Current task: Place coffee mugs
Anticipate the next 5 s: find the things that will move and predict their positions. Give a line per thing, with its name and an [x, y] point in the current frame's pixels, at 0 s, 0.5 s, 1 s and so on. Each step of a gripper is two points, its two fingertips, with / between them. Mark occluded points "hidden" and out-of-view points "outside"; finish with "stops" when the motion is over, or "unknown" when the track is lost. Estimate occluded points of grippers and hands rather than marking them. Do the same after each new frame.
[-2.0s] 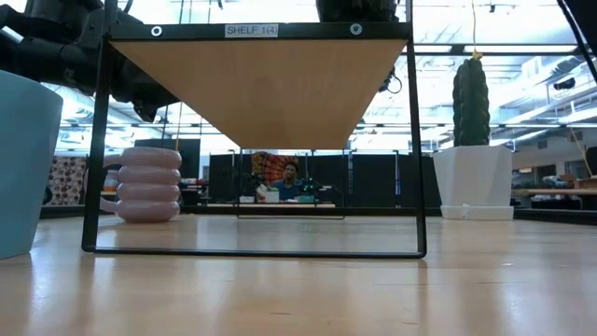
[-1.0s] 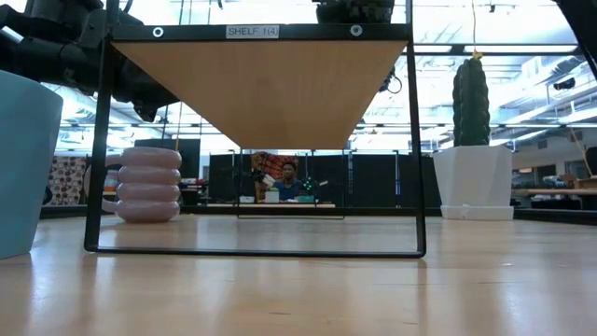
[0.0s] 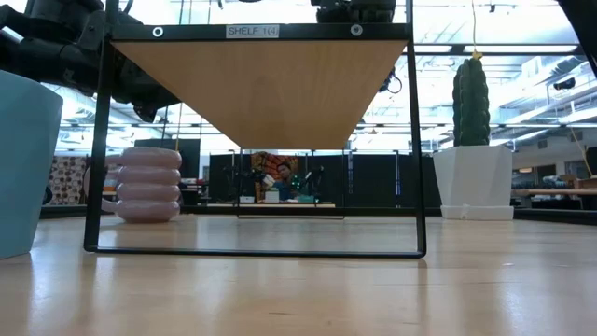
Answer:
robot's left gripper: [196, 95]/[193, 86] [196, 96]/[192, 87] [196, 97]/[192, 87] [194, 102]/[192, 93] [154, 98]/[154, 89] [90, 129]/[92, 123] [56, 103]/[52, 93] [58, 94]/[59, 88] [105, 100]/[107, 97] [105, 127]/[106, 126] [113, 144]/[113, 144]
robot's right gripper: [365, 84]/[365, 97] [370, 55]/[371, 71] [376, 37]/[376, 51] [403, 47]/[402, 59] [419, 55]/[415, 67] [414, 51]/[405, 60] [408, 55]/[400, 65] [407, 55]/[397, 63] [405, 53]/[394, 63] [406, 51]/[395, 63] [406, 48]/[395, 62]

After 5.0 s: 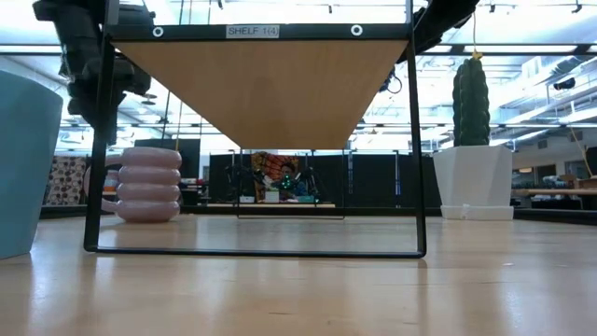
pink ribbed mug: [141, 185] [141, 185] [141, 185] [139, 184] [138, 184] [137, 184] [136, 182] [150, 142] [169, 94] [189, 46] hidden
robot's left gripper: [113, 144]/[113, 144] [110, 145]/[112, 142] [103, 162]/[105, 160] [101, 178]/[101, 177] [106, 178]/[106, 177] [106, 178]/[106, 177] [106, 177]/[106, 177] [123, 136]/[122, 134] [141, 82]/[140, 80] [171, 56]/[169, 53] [217, 62]/[216, 59]
robot's right gripper: [406, 48]/[395, 62] [406, 48]/[395, 62] [404, 43]/[393, 58] [400, 38]/[389, 54] [398, 36]/[388, 53] [399, 36]/[389, 54] [399, 37]/[389, 54] [402, 40]/[392, 57] [406, 44]/[396, 60] [415, 48]/[404, 65] [413, 46]/[402, 63]

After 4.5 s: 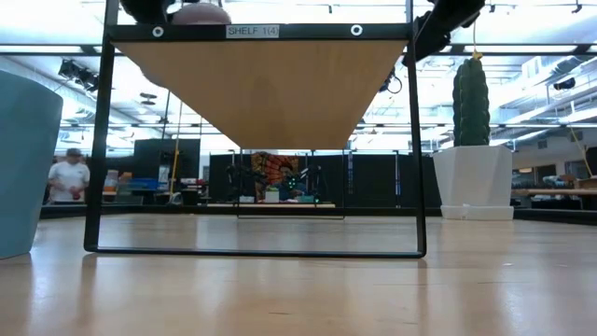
robot's left gripper: [171, 56]/[169, 53] [217, 62]/[216, 59] [220, 83]/[219, 81] [226, 84]/[223, 81] [224, 86]/[222, 84] [229, 65]/[226, 62] [227, 25]/[224, 17] [153, 14]/outside [48, 47]/[36, 27] outside outside
robot's right gripper: [415, 48]/[404, 65] [413, 46]/[402, 63] [414, 45]/[402, 62] [414, 45]/[402, 62] [414, 45]/[402, 62] [413, 44]/[401, 61] [413, 43]/[402, 61] [418, 45]/[406, 62] [418, 46]/[406, 63] [415, 66]/[404, 77] [424, 59]/[410, 69]

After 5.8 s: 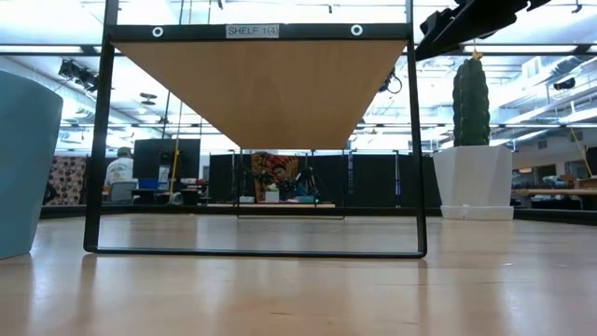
smooth purple mug: hidden hidden hidden hidden hidden hidden hidden [13, 157] [23, 133] [39, 92] [85, 59]
robot's left gripper: outside outside outside outside outside outside outside outside outside outside [26, 74]/[22, 71]
robot's right gripper: [435, 45]/[413, 58] [434, 45]/[412, 60] [435, 43]/[413, 59] [435, 44]/[413, 59] [438, 41]/[414, 58] [438, 40]/[415, 57] [437, 39]/[414, 56] [439, 38]/[414, 55] [441, 39]/[416, 56] [421, 31]/[403, 46] [403, 35]/[395, 50]

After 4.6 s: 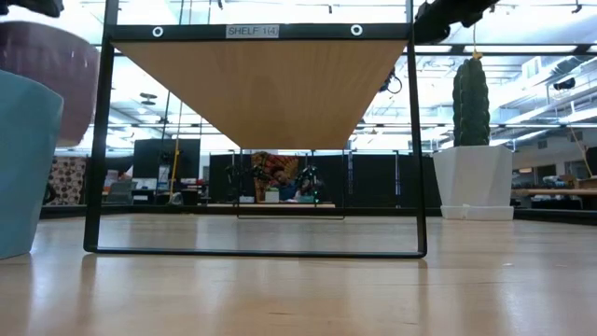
smooth purple mug: [42, 84] [96, 53] [149, 23] [198, 24] [230, 34] [237, 44] [240, 48] [242, 48] [242, 48] [243, 48] [247, 47]
robot's left gripper: outside [42, 72]/[38, 68] [118, 48]/[115, 44] [174, 46]/[171, 43] [202, 75]/[199, 73] [207, 80]/[204, 78] [213, 82]/[209, 79] [217, 83]/[208, 76] [212, 67]/[202, 57] [209, 58]/[201, 48] [198, 37]/[189, 23]
robot's right gripper: [412, 29]/[398, 44] [401, 35]/[394, 49] [399, 34]/[393, 49] [395, 28]/[390, 43] [394, 26]/[389, 42] stops

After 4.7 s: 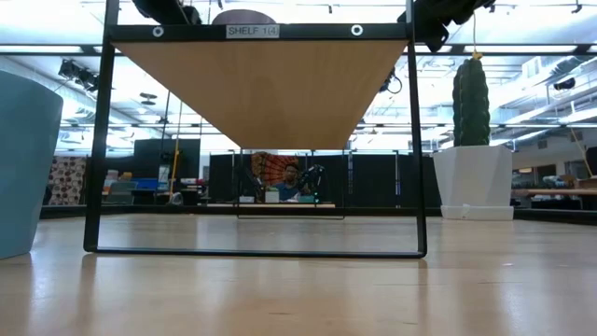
robot's left gripper: [204, 55]/[195, 45] [200, 39]/[190, 24] [194, 92]/[183, 81] [193, 96]/[183, 87] [183, 112]/[170, 102] [186, 104]/[175, 90] [193, 90]/[184, 75] [191, 79]/[179, 63] [191, 72]/[178, 56] stops
robot's right gripper: [398, 23]/[392, 40] [397, 23]/[391, 41] [400, 23]/[395, 39] [401, 23]/[398, 40] [385, 23]/[380, 42] outside/[343, 9] [298, 47]/[303, 58] [283, 59]/[291, 66] [273, 55]/[281, 63] [274, 56]/[282, 64] [285, 69]/[292, 78]

